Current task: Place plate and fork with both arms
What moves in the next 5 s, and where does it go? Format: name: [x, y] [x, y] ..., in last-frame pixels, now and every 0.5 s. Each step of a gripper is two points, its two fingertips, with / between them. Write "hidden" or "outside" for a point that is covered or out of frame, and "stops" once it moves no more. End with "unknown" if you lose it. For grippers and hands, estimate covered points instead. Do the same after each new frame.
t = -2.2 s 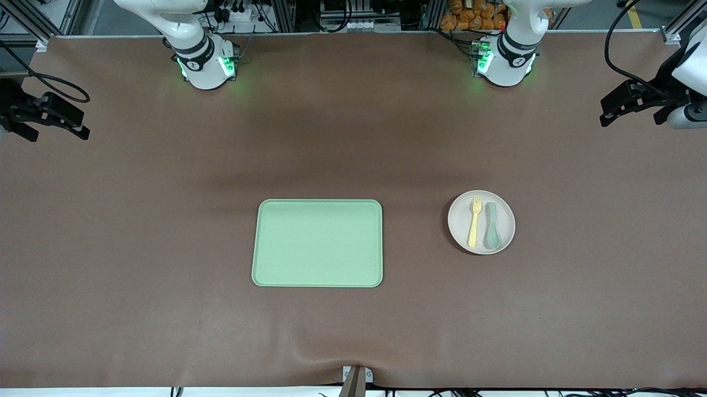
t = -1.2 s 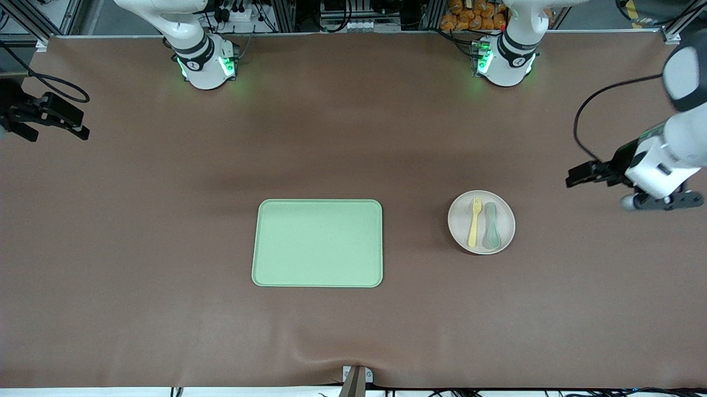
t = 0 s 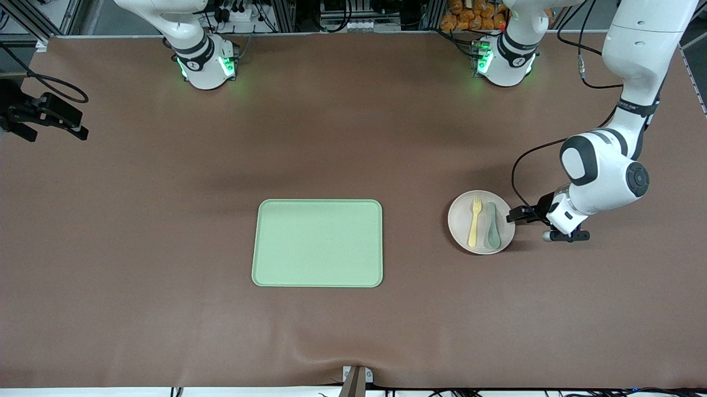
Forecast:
beige round plate: [482, 223] [482, 223] [479, 223] [477, 224] [475, 224] [455, 231] [431, 241] [406, 250] [381, 248] [355, 245] [340, 244]
yellow fork: [475, 222] [475, 222] [473, 222] [470, 222] [468, 223] [450, 232] [426, 242] [403, 251] [378, 249] [353, 246] [339, 245]
green spoon: [493, 225] [493, 225] [491, 226] [489, 226] [487, 227] [467, 234] [444, 244] [420, 252] [394, 249] [367, 246] [352, 245]
robot's left gripper: [509, 220]/[527, 220] [507, 219]/[520, 219] [508, 219]/[515, 219] [507, 221]/[511, 221] [505, 222]/[506, 222] [500, 229]/[501, 229] [492, 240]/[493, 240] [435, 243]/[436, 243] [386, 236]/[387, 236] [372, 235]/[374, 234] [366, 238]/[374, 237]

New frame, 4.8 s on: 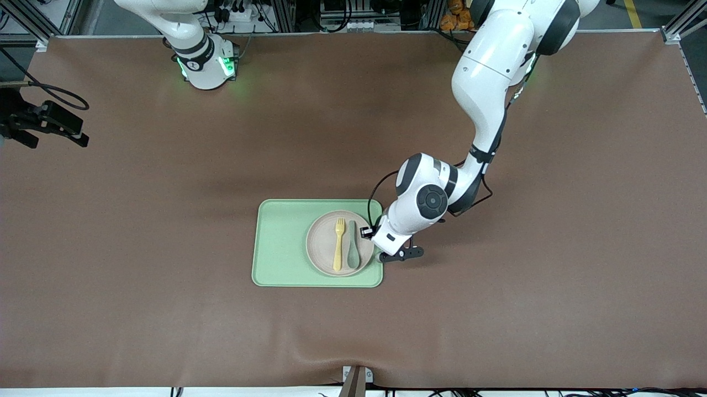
robot's left gripper: [370, 236]/[372, 236] [362, 245]/[382, 243] [403, 246]/[437, 242] [506, 210]/[546, 203] [571, 165]/[613, 157] [582, 151]/[624, 143] [589, 152]/[633, 143] [592, 152]/[637, 143] [593, 152]/[638, 143] [606, 153]/[652, 145] [613, 153]/[660, 145]
robot's right gripper: [39, 144]/[86, 143] [54, 166]/[98, 164] [91, 207]/[131, 204] [170, 232]/[208, 232] [243, 246]/[279, 249] [285, 245]/[309, 248] [316, 242]/[333, 245] [323, 238]/[339, 242] [331, 233]/[344, 236] stops

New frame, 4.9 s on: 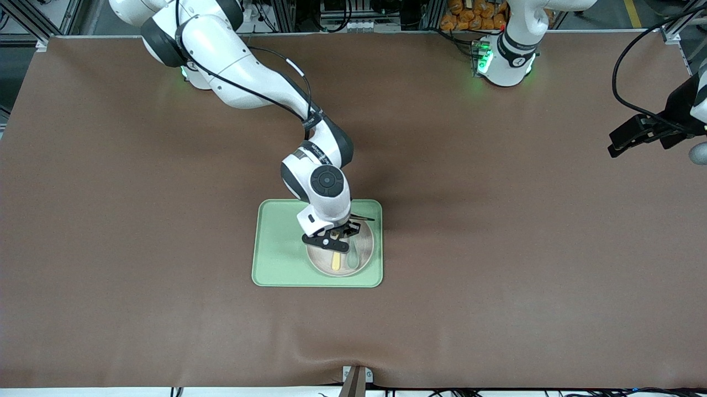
yellow fork: [338, 245] [333, 246] [306, 255] [284, 256] [286, 245] stops
robot's left gripper: [613, 153]/[660, 145] [615, 154]/[663, 145] [618, 155]/[665, 146] [613, 155]/[661, 147] [613, 155]/[661, 148] [623, 151]/[671, 143] [627, 149]/[675, 141] [627, 146]/[675, 138] [628, 144]/[677, 136] [629, 144]/[678, 136] [625, 137]/[673, 131]
robot's right gripper: [333, 233]/[341, 235] [330, 234]/[338, 236] [304, 243]/[312, 245] [281, 244]/[289, 246] [281, 232]/[290, 233] [281, 230]/[290, 232] [259, 237]/[286, 243] [198, 223]/[232, 232] [137, 195]/[178, 201] [86, 165]/[131, 168] [63, 148]/[109, 152]

